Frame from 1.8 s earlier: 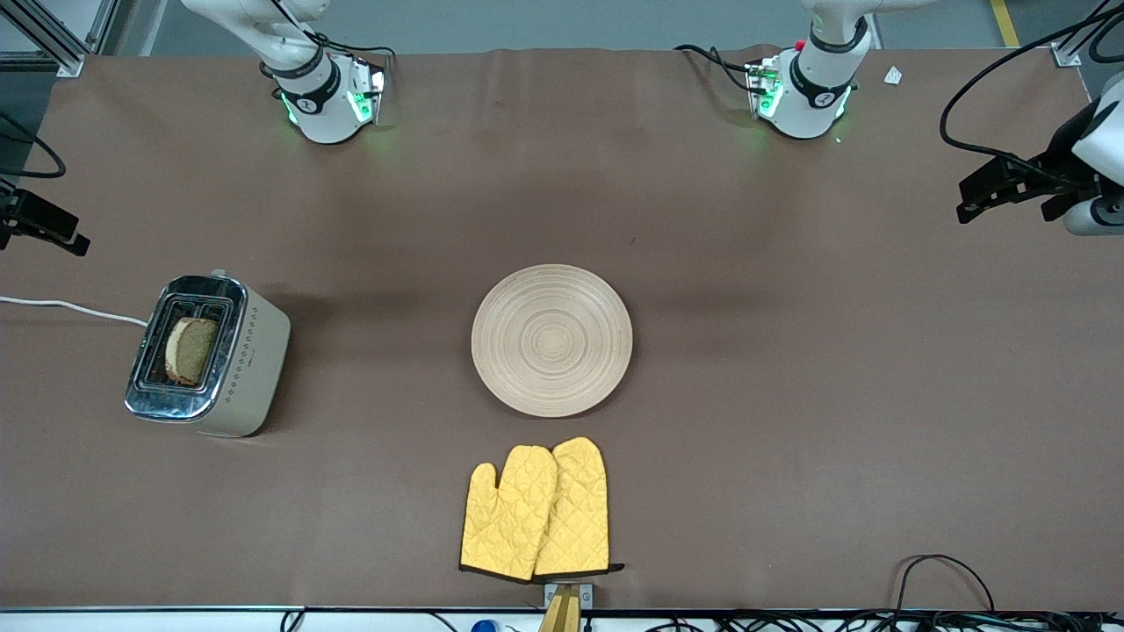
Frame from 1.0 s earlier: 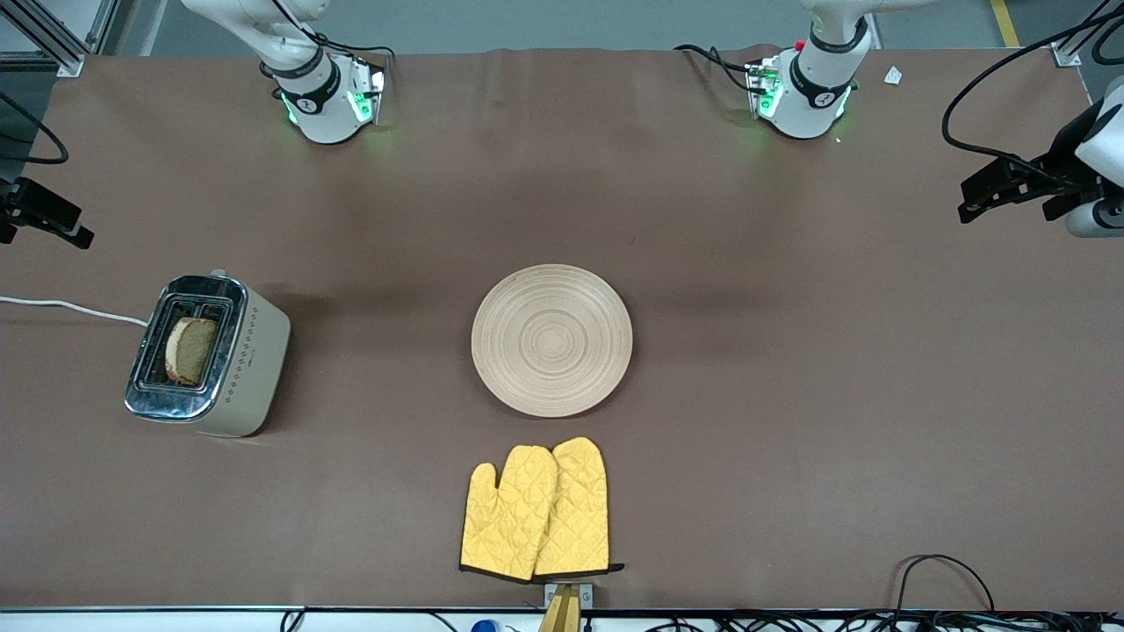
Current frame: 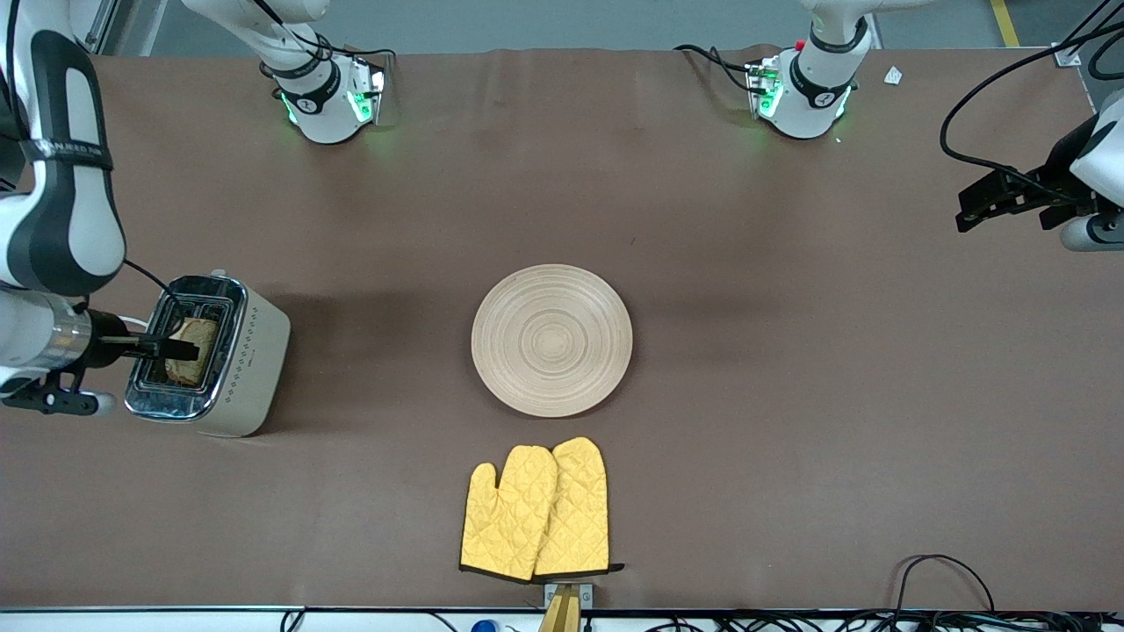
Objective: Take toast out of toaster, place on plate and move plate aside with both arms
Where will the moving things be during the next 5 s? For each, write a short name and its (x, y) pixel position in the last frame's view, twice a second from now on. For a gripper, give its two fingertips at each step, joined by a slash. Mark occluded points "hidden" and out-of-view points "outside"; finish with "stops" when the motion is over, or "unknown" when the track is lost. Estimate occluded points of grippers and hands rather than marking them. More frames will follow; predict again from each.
slice of toast: (195, 351) (195, 351) (195, 351) (198, 317) (337, 326) (469, 334) (523, 327) (506, 329) stops
robot's left gripper: (962, 225)/(1039, 223) (964, 225)/(1041, 222) (964, 224)/(1041, 222) (955, 224)/(1031, 223) (950, 222)/(1026, 223) (953, 223)/(1029, 222) (948, 225)/(1025, 226) (880, 243)/(949, 251) (768, 288)/(823, 302) (695, 332)/(739, 346) (644, 344)/(674, 357)
robot's right gripper: (139, 347)/(192, 353) (166, 353)/(197, 355) (178, 350)/(182, 351) (164, 311)/(170, 311) (299, 320)/(304, 320) (453, 332)/(457, 333) (511, 327)/(514, 328) (459, 342)/(490, 344) (365, 358)/(414, 358) (229, 355)/(283, 360) (115, 319)/(176, 328)

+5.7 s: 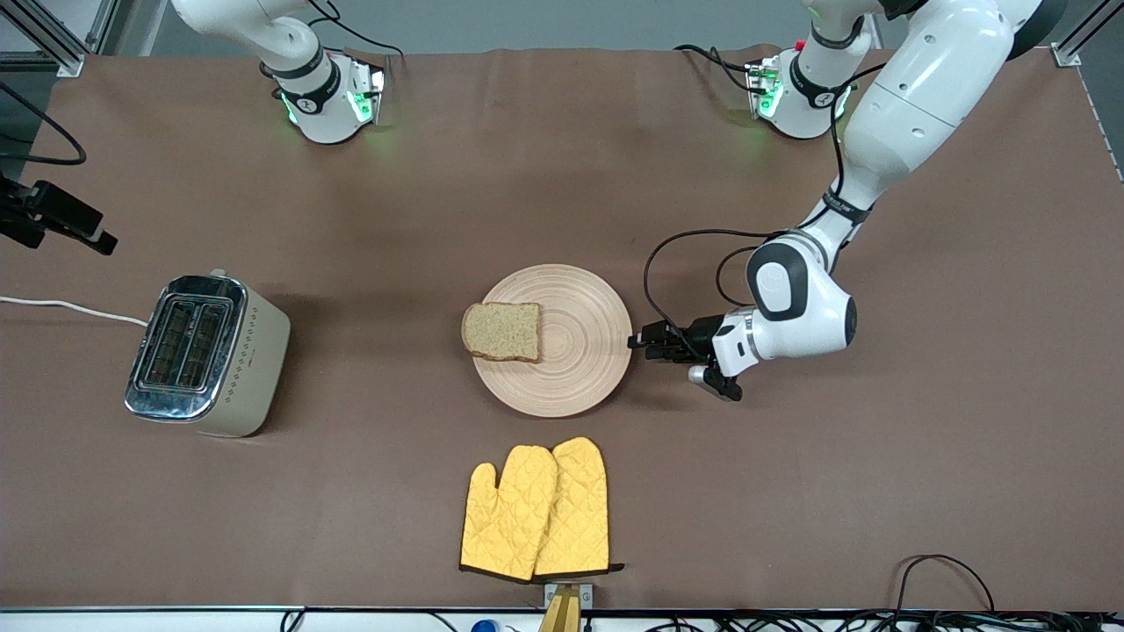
slice of toast: (502, 332) (502, 332) (502, 332) (501, 332) (509, 342) (601, 368) (704, 375) (758, 373) (772, 375) stops
round wooden plate: (551, 341) (551, 341) (551, 341) (550, 341) (560, 351) (657, 374) (762, 379) (814, 376) (823, 377) stops
robot's left gripper: (628, 343)/(645, 353) (620, 346)/(635, 353) (613, 343)/(622, 347) (616, 345)/(619, 347) (627, 357)/(630, 359) (712, 386)/(714, 387) (848, 382)/(850, 383) (888, 374)/(888, 375) (902, 375)/(904, 379) (933, 368)/(935, 379) (955, 365)/(975, 372)

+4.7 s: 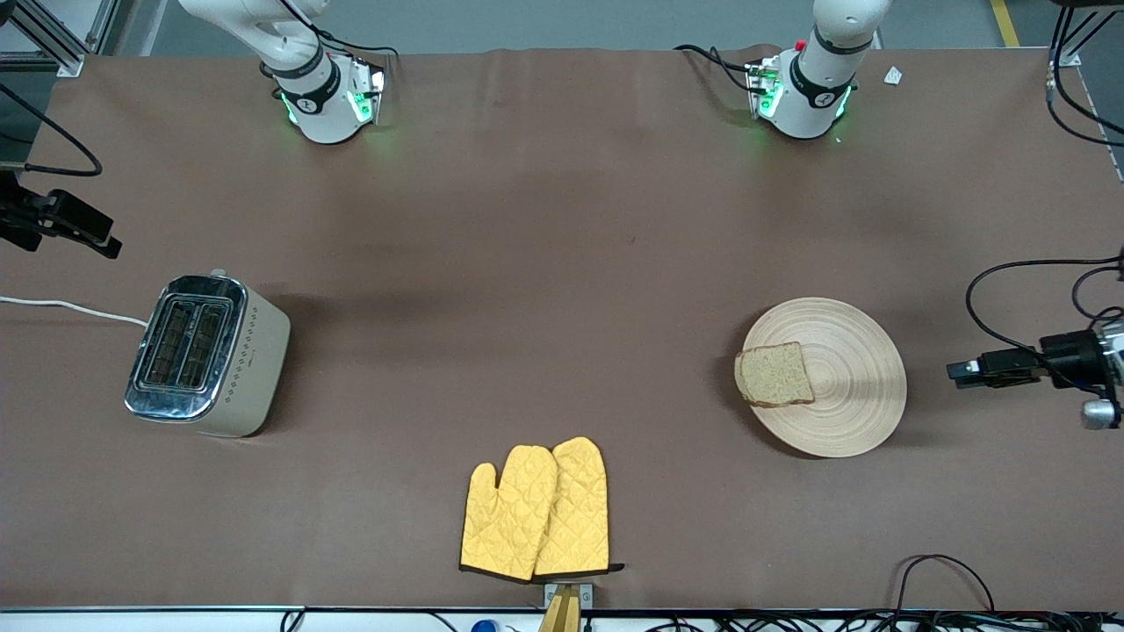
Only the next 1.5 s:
robot's left gripper: (950, 373)/(956, 383) (935, 348)/(968, 352) (878, 292)/(938, 295) (887, 243)/(966, 246)

